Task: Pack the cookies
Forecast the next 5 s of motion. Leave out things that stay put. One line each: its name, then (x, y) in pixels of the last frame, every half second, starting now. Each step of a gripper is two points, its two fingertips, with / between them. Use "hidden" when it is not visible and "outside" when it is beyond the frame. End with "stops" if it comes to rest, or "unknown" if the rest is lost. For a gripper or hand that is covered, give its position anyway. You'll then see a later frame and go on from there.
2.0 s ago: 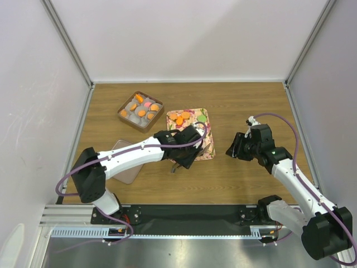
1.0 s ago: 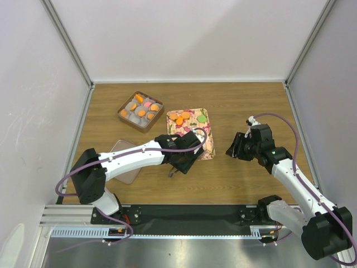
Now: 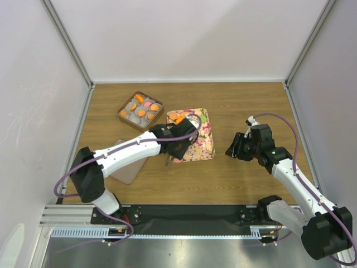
metal tongs: (181, 146) (142, 121) (137, 122) (134, 125) (133, 129) (133, 130) (133, 128) (134, 124) (149, 120) (190, 117) (231, 125)
robot's left gripper: (174, 151)/(179, 154) (139, 126)/(146, 127) (131, 128)/(137, 128) (128, 131)/(135, 132) (128, 133)/(135, 134) (127, 134)/(135, 134) (126, 132)/(135, 133) (127, 129)/(136, 129) (144, 126)/(153, 128) (185, 124)/(193, 126) (227, 130)/(235, 133)
robot's right gripper: (226, 153)/(233, 154) (225, 153)/(231, 154) (224, 153)/(231, 154) (225, 152)/(231, 153) (225, 153)/(231, 154) (225, 153)/(231, 154) (225, 153)/(231, 154) (225, 153)/(231, 154) (226, 153)/(232, 154) (233, 137)/(240, 139) (246, 134)/(253, 137)

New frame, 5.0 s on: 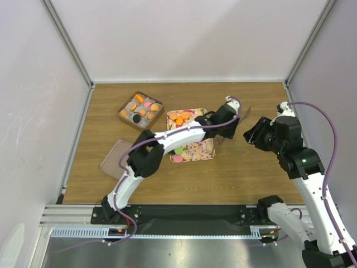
metal tongs: (230, 125) (236, 130) (239, 136) stops
brown square tin lid: (124, 161) (124, 161) (124, 161) (124, 161) (124, 161) (124, 161) (124, 161) (124, 161) (124, 161) (128, 158) (140, 146)
robot's left gripper: (226, 129)/(233, 133) (231, 135)/(240, 140) (231, 134)/(243, 140) (231, 132)/(245, 138) (217, 111)/(230, 114) (140, 116)/(155, 114) (118, 128)/(133, 125) (116, 133)/(132, 133) (114, 135)/(130, 135) (113, 135)/(129, 135) (111, 134)/(127, 133)
robot's right gripper: (245, 134)/(253, 137) (249, 135)/(256, 138) (248, 135)/(256, 138) (249, 134)/(258, 137) (250, 129)/(259, 132) (197, 140)/(206, 139) (157, 147)/(163, 144) (145, 153)/(151, 149) (145, 153)/(150, 149) (145, 151)/(147, 150) (149, 150)/(149, 150)

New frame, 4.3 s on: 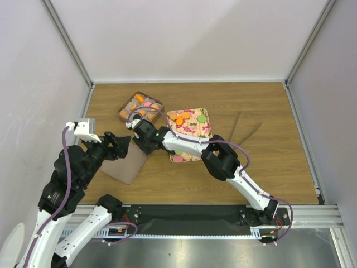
brown square tin lid: (124, 161) (136, 150) (148, 138) (159, 127) (161, 121) (161, 117) (159, 115) (158, 115) (159, 116) (161, 116) (164, 113)
robot's left gripper: (113, 135)/(130, 135) (112, 135)/(128, 134) (110, 132)/(127, 131) (124, 127)/(140, 126) (142, 128)/(151, 123) (149, 121)/(152, 118) (150, 120)/(151, 119) (147, 118)/(148, 117) (148, 120)/(149, 119) (150, 118)/(152, 117) (141, 112)/(149, 103)
robot's right gripper: (145, 152)/(148, 149) (147, 150)/(147, 150) (157, 145)/(157, 145) (183, 131)/(183, 131) (195, 122)/(195, 122) (188, 125)/(188, 125) (183, 127)/(196, 124) (161, 155)/(171, 140) (158, 136)/(165, 126) (159, 127)/(160, 126) (163, 126)/(164, 125)

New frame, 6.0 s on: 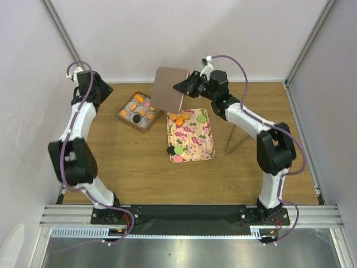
brown square tin lid: (170, 90) (161, 92) (155, 93) (152, 96) (150, 99) (146, 102) (145, 104) (144, 106) (144, 108) (145, 110) (146, 111)
robot's left gripper: (103, 96)/(110, 88) (111, 96)/(116, 91) (121, 99)/(124, 95) (126, 110)/(128, 108) (125, 111)/(127, 108) (115, 112)/(119, 106) (115, 107)/(120, 99) (119, 104)/(126, 94) (121, 101)/(128, 92) (127, 101)/(134, 93) (128, 102)/(136, 95)
robot's right gripper: (174, 87)/(174, 87) (169, 91)/(170, 92) (162, 92)/(162, 93) (160, 93)/(160, 94) (158, 97)/(158, 98) (153, 101)/(154, 101) (152, 103)/(152, 103) (152, 104)/(152, 105) (152, 107)/(152, 108) (155, 107)/(155, 109) (160, 109)/(160, 111)

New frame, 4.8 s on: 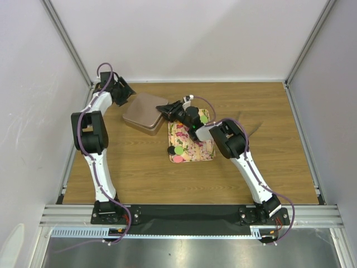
robot's left gripper: (127, 101)/(135, 93) (128, 102)/(136, 95) (130, 103)/(138, 96) (131, 103)/(139, 96) (131, 103)/(139, 96) (131, 103)/(139, 96) (131, 103)/(139, 96) (125, 99)/(135, 91) (121, 86)/(132, 78) (133, 103)/(147, 99) (121, 126)/(137, 125)
robot's right gripper: (157, 108)/(157, 109) (163, 110)/(163, 112) (167, 113)/(168, 115) (166, 108)/(167, 110) (151, 103)/(152, 104) (149, 115)/(150, 116) (152, 114)/(153, 115) (156, 101)/(156, 102) (170, 94)/(172, 95) (212, 93)/(221, 94) (232, 115)/(244, 118)

